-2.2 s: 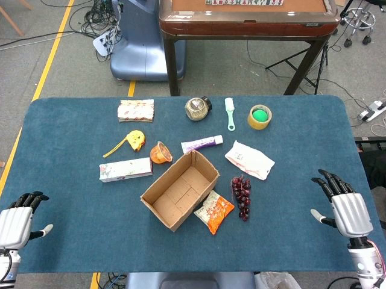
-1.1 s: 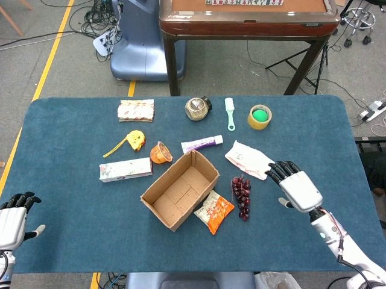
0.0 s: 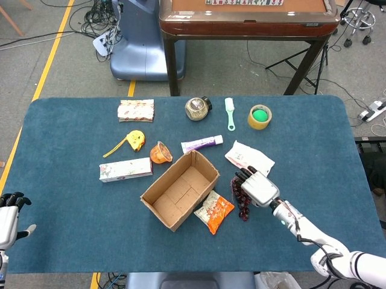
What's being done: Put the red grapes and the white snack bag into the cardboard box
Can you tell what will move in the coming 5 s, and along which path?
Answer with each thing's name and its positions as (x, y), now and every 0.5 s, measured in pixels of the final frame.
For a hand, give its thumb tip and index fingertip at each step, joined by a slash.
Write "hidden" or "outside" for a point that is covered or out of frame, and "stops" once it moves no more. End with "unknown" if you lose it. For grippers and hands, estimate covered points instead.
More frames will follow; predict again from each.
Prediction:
red grapes: (241, 196) (239, 196) (236, 202) (236, 198) (227, 192) (206, 187) (190, 184) (190, 188) stops
left robot hand: (35, 226)/(31, 204) (28, 225)/(22, 202) (28, 225)/(21, 202) (28, 225)/(21, 203) (28, 225)/(21, 203) (27, 224)/(20, 202) (25, 223)/(18, 202) (24, 224)/(17, 202) (26, 224)/(19, 202) stops
right robot hand: (250, 201)/(235, 180) (244, 199)/(230, 181) (240, 196)/(232, 183) (240, 193)/(233, 182) (233, 191)/(227, 179) (215, 185)/(209, 173) (202, 179)/(191, 162) (210, 176)/(191, 146) (247, 166)/(236, 127) (265, 167)/(265, 128) (261, 173)/(262, 135)

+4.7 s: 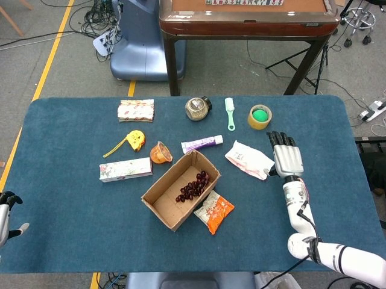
white snack bag: (250, 160) (250, 160) (250, 160) (249, 160) (250, 160) (245, 152) (234, 155) (213, 166) (198, 178) (194, 176) (190, 173)
right robot hand: (265, 171)/(267, 133) (259, 174)/(259, 137) (254, 175)/(254, 141) (250, 176)/(252, 144) (250, 174)/(249, 147) (249, 171)/(243, 140) (237, 169)/(226, 148) (214, 178)/(201, 164) (197, 189)/(184, 179) (199, 187)/(181, 169) (230, 184)/(211, 155)

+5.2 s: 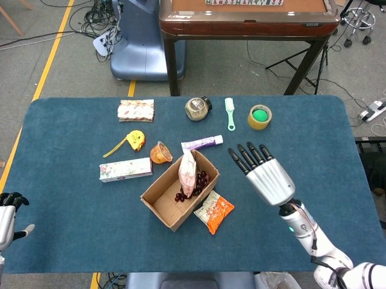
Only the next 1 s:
right robot hand: (249, 182)/(229, 149) (296, 190)/(290, 158) (323, 196)/(327, 163)

